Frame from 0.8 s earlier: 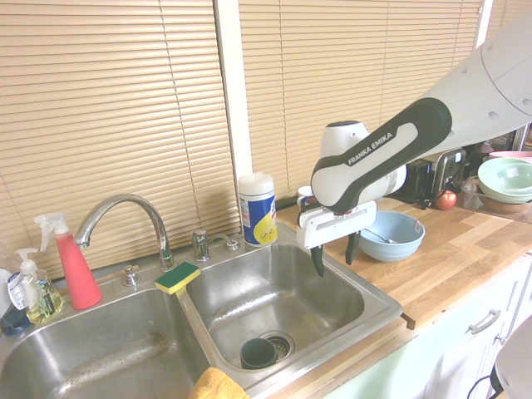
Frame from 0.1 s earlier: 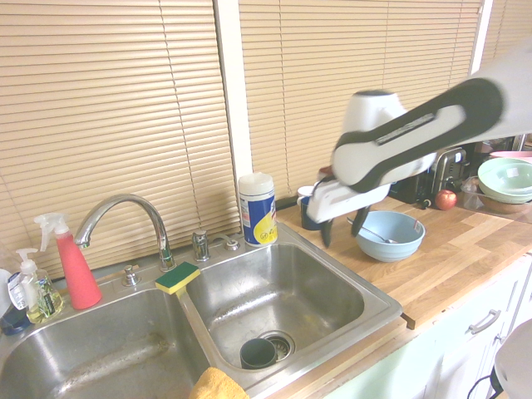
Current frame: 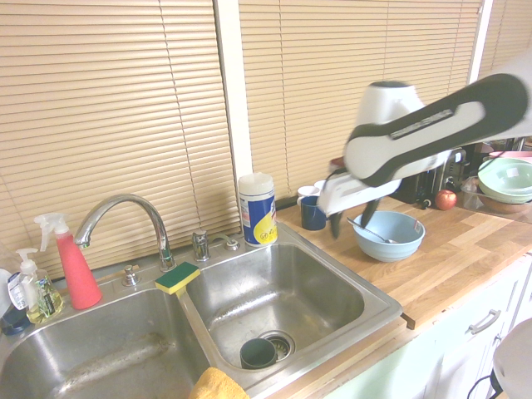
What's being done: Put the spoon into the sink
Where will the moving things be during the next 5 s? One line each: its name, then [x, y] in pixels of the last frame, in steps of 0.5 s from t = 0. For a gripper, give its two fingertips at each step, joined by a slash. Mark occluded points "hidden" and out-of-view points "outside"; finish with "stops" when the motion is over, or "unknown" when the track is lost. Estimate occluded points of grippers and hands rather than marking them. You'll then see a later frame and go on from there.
metal spoon: [373, 232] [373, 232] [373, 232] [373, 232] [374, 232] [373, 233] [376, 223] [373, 213] [333, 233] [311, 284] [307, 314]
white Franka gripper with black fingers: [336, 239]/[362, 228] [373, 224]/[397, 215] [364, 229]/[384, 219] [367, 237]/[380, 228] [368, 237]/[375, 232] [369, 238]/[372, 236] [370, 223]/[374, 221] [366, 209]/[369, 207] [324, 230]/[327, 227] [301, 280]/[304, 277] [298, 310]/[301, 306]

